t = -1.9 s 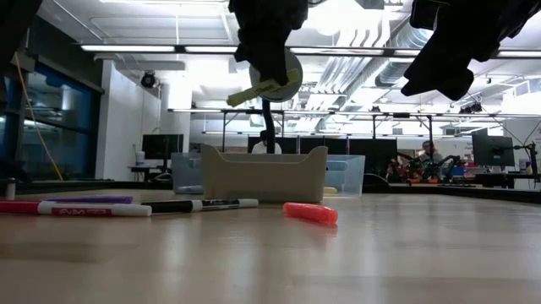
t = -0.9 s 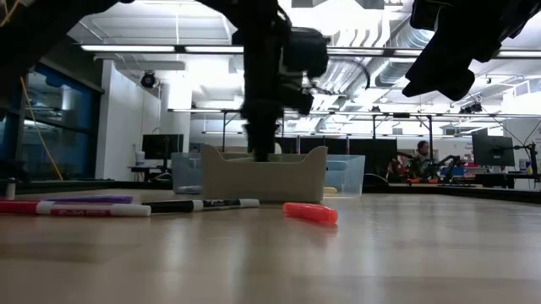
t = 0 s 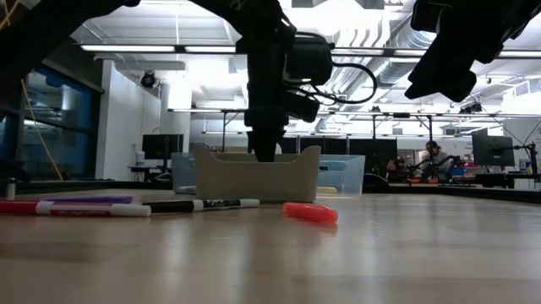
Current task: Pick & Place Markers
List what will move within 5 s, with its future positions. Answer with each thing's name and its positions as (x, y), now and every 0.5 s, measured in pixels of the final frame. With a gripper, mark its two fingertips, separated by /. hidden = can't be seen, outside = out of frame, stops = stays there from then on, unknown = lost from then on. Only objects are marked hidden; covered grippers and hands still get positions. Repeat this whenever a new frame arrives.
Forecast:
robot's left gripper: (266, 174)/(266, 175) (256, 170)/(256, 172) (255, 113)/(257, 112) (200, 103)/(202, 102) (139, 113)/(140, 110) (83, 171)/(81, 169) (62, 191)/(55, 189) (58, 211)/(50, 214) (59, 220)/(52, 226) (59, 223)/(57, 224) (107, 196)/(107, 197)
robot's right gripper: (410, 84)/(407, 97) (410, 83)/(408, 97) (416, 87)/(413, 101) (416, 87)/(413, 101) (417, 88)/(413, 102) (415, 91)/(412, 105) (414, 91)/(411, 105) (414, 92)/(411, 105) (418, 91)/(415, 105) stops

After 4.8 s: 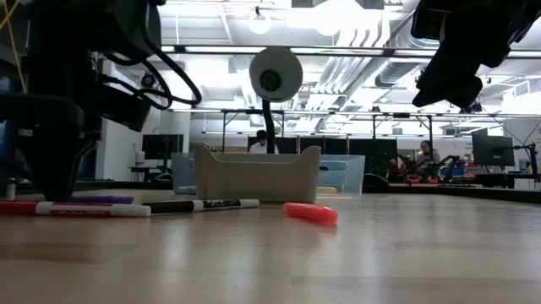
purple highlighter: (86, 200) hidden hidden hidden hidden hidden hidden hidden hidden (348, 58) (346, 87)
robot's left gripper: (70, 213)/(68, 214) (134, 167)/(133, 168) (269, 52)/(270, 50) (308, 11)/(310, 8) outside outside outside outside (293, 28)/(301, 15) (233, 52)/(241, 42) (195, 66)/(201, 55)
robot's right gripper: (419, 91)/(416, 105) (420, 85)/(416, 100) (376, 36)/(373, 54) outside/(337, 11) outside outside outside outside (321, 9)/(321, 13) (344, 51)/(345, 54) (331, 76)/(333, 78)

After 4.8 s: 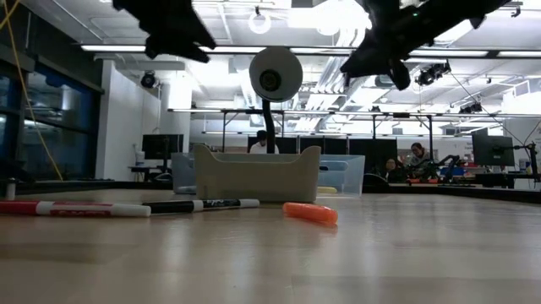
purple highlighter: (347, 78) (345, 101) (343, 123) (341, 146) (330, 167) (319, 188) (317, 192) stops
robot's left gripper: (210, 60)/(217, 48) (191, 60)/(194, 48) (192, 58)/(191, 44) (191, 54)/(188, 39) (190, 52)/(187, 37) (189, 53)/(186, 37) (188, 55)/(185, 38) (188, 57)/(187, 39) (184, 47)/(181, 26) (172, 22)/outside (149, 32)/(139, 7)
robot's right gripper: (340, 71)/(341, 74) (323, 98)/(325, 100) (325, 135)/(328, 137) (336, 152)/(340, 155) (329, 150)/(337, 155) (331, 128)/(340, 135) (342, 77)/(350, 85) (344, 43)/(353, 55) (326, 22)/(337, 41) (307, 127)/(325, 142) (289, 153)/(309, 164)

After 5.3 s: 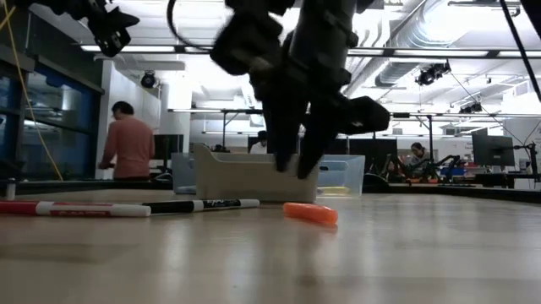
orange highlighter: (310, 213) (310, 213) (310, 213) (315, 212) (325, 212) (334, 194) (366, 138) (384, 110) (384, 115) (353, 111) (344, 116)
robot's left gripper: (138, 21)/outside (117, 19)/outside (116, 21)/outside (117, 23)/outside (117, 23)/outside (118, 25)/outside (118, 25)/outside (119, 25)/outside (129, 27)/(118, 2) (156, 31)/(153, 9) (163, 25)/(161, 3)
robot's right gripper: (283, 170)/(299, 176) (283, 190)/(311, 194) (290, 211)/(321, 214) (319, 240)/(339, 239) (329, 243)/(334, 243) (328, 204)/(332, 204) (365, 146)/(368, 146) (383, 84)/(387, 86) (376, 116)/(379, 118) (347, 110)/(350, 112) (340, 116)/(342, 117)

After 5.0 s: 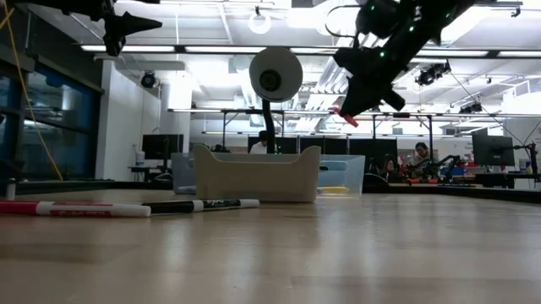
orange highlighter: (344, 116) (338, 139) (332, 161) (331, 172) (330, 182) (330, 191) stops
robot's left gripper: (163, 25)/(161, 3) (163, 26)/(162, 4) (163, 27)/(162, 5) (162, 28)/(162, 6) (162, 28)/(162, 6) (160, 35)/(160, 14) (155, 22)/outside (124, 22)/outside (92, 43)/(79, 13) (119, 58)/(109, 29) (96, 126)/(84, 104)
robot's right gripper: (340, 116)/(342, 117) (329, 151)/(332, 153) (326, 161)/(329, 162) (325, 160)/(331, 163) (324, 131)/(329, 136) (335, 73)/(338, 79) (332, 57)/(334, 63) (341, 26)/(343, 34) (356, 19)/(359, 29) (375, 17)/(376, 28) (369, 13)/(370, 23)

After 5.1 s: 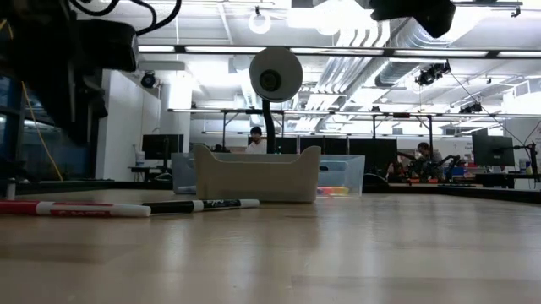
red Expo marker: (72, 209) (72, 209) (72, 209) (69, 210) (88, 193) (121, 163) (154, 133) (247, 51) (320, 0) hidden hidden
robot's left gripper: (84, 140)/(70, 120) (79, 172)/(46, 166) (74, 215)/(39, 223) (66, 218)/(40, 223) (55, 221)/(40, 224) (53, 222)/(46, 224) (106, 180)/(102, 180) (249, 59)/(250, 57) outside outside outside
robot's right gripper: (370, 10)/(371, 20) outside outside outside outside outside outside/(418, 1) outside outside outside outside

